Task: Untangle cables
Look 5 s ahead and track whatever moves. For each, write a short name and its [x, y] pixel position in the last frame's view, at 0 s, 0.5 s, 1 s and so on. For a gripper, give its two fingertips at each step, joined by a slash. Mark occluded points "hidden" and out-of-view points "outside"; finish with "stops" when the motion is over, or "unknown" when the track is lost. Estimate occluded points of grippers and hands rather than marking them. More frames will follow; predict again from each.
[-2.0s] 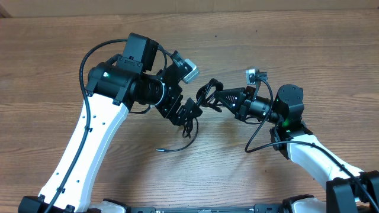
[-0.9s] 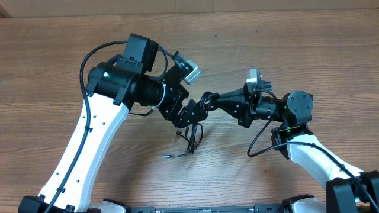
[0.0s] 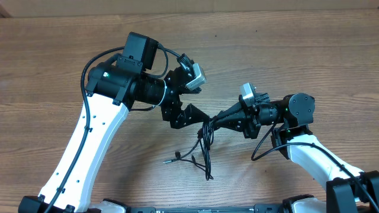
tangled black cables: [202, 144] [201, 132] [197, 126] [194, 125] [184, 121] [186, 121] [190, 124] [198, 120] [207, 114] [216, 109] [217, 105]
robot's left gripper: [200, 92]/[208, 118] [200, 99]/[208, 110] [204, 101]/[210, 105] [202, 100]/[202, 101] [189, 92]/[189, 92] [180, 84]/[180, 84] [165, 99]/[165, 99] [167, 96]/[167, 96] [184, 99]/[184, 99] [197, 100]/[197, 100] [198, 95]/[198, 94]
robot's right gripper: [213, 120]/[213, 120] [212, 103]/[212, 103] [213, 99]/[213, 99] [212, 102]/[213, 97] [211, 111]/[214, 93] [211, 110]/[213, 95] [215, 121]/[212, 100] [216, 128]/[211, 107] [213, 121]/[211, 104] [212, 112]/[212, 103] [212, 109]/[213, 104]

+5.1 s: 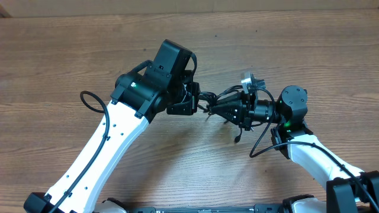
robot's left gripper: [198, 94]/[198, 94] [194, 96]/[194, 96] [183, 91]/[183, 91] [183, 91]/[183, 91] [196, 92]/[196, 91] [200, 94]/[200, 93] [196, 92]/[196, 92] [196, 89]/[196, 89] [195, 89]/[195, 89] stops
robot's right gripper: [212, 107]/[212, 105] [211, 108]/[211, 108] [212, 108]/[212, 108] [211, 116]/[212, 102] [211, 117]/[212, 102] [212, 110]/[212, 110] [211, 110]/[211, 110] [211, 109]/[211, 109] [211, 107]/[211, 107] [211, 106]/[211, 106] [212, 102]/[213, 101]

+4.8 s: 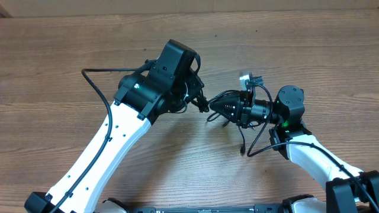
robot's left gripper: [193, 88]/[194, 88] [193, 89]/[193, 89] [195, 90]/[195, 90] [196, 90]/[196, 90] [197, 90]/[197, 90] [198, 90]/[198, 90] [199, 91]/[199, 90] [200, 90]/[201, 90] [201, 91]/[201, 91] [198, 89]/[198, 89] [191, 95]/[191, 95]
robot's right gripper: [211, 104]/[212, 102] [212, 103]/[213, 99] [211, 111]/[212, 104] [212, 110]/[212, 109] stops

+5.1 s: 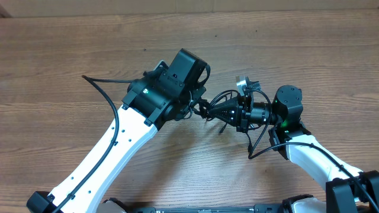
tangled black cables: [219, 108] [219, 110] [212, 110] [206, 110] [208, 108] [219, 95] [217, 93] [214, 92] stops
robot's left gripper: [191, 95]/[191, 95] [191, 96]/[191, 96] [190, 96]/[191, 96] [176, 93]/[176, 93] [181, 93]/[182, 92] [196, 81]/[196, 80] [195, 81]/[195, 81] [189, 88]/[189, 87] [190, 86]/[190, 86] stops
robot's right gripper: [210, 110]/[210, 110] [210, 108]/[210, 108] [211, 106]/[211, 106] [213, 102]/[213, 102] [211, 113]/[212, 106] [211, 116]/[212, 107] [212, 108]/[214, 104] [213, 101]/[217, 96] [210, 102]/[213, 95] [206, 102]/[208, 98] [207, 100]/[209, 97]

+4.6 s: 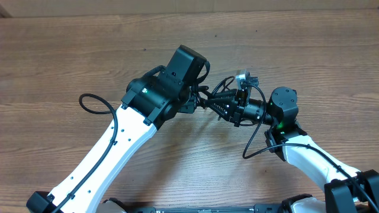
tangled black cables: [214, 94] [213, 94] [213, 93] [213, 92] [213, 86] [214, 80] [214, 76] [215, 74] [213, 75] [212, 86] [208, 110]
robot's left gripper: [190, 86]/[190, 86] [191, 85]/[191, 84] [190, 85]/[190, 85] [190, 86]/[190, 86] [191, 85]/[191, 85] [192, 84]/[192, 83] [193, 80]/[193, 80] [197, 81]/[197, 81] [198, 86]/[198, 86] [200, 102]/[200, 102] [195, 105]/[195, 105]
robot's right gripper: [206, 102]/[208, 98] [207, 100]/[208, 98] [207, 100]/[207, 100] [210, 93]/[210, 93] [214, 84]/[214, 84] [217, 77]/[217, 77] [221, 71]/[221, 71] [224, 67]/[224, 66] [223, 73]/[223, 73] [238, 77]/[238, 77] [222, 94]/[225, 92]

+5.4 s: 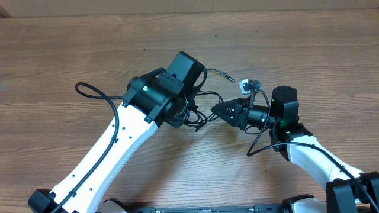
tangled black cables: [201, 108] [197, 106] [199, 110] [202, 114] [205, 119] [206, 123] stops
robot's left gripper: [184, 105]/[184, 105] [178, 101]/[178, 100] [186, 96]/[186, 96] [189, 108]/[189, 108] [193, 121]/[193, 121] [195, 124]/[195, 124] [196, 124]/[196, 124] [194, 121]/[194, 121] [189, 118]/[189, 119] [203, 117]/[204, 118] [205, 116]/[207, 118]
robot's right gripper: [213, 110]/[215, 108] [211, 118]/[213, 114] [212, 102]/[214, 104] [213, 99]/[216, 100] [211, 114]/[213, 102] [207, 120]/[207, 112] [207, 116]/[207, 116] [208, 114]/[208, 114] [211, 110]/[212, 106] [210, 116]/[212, 101] [211, 109]/[211, 109]

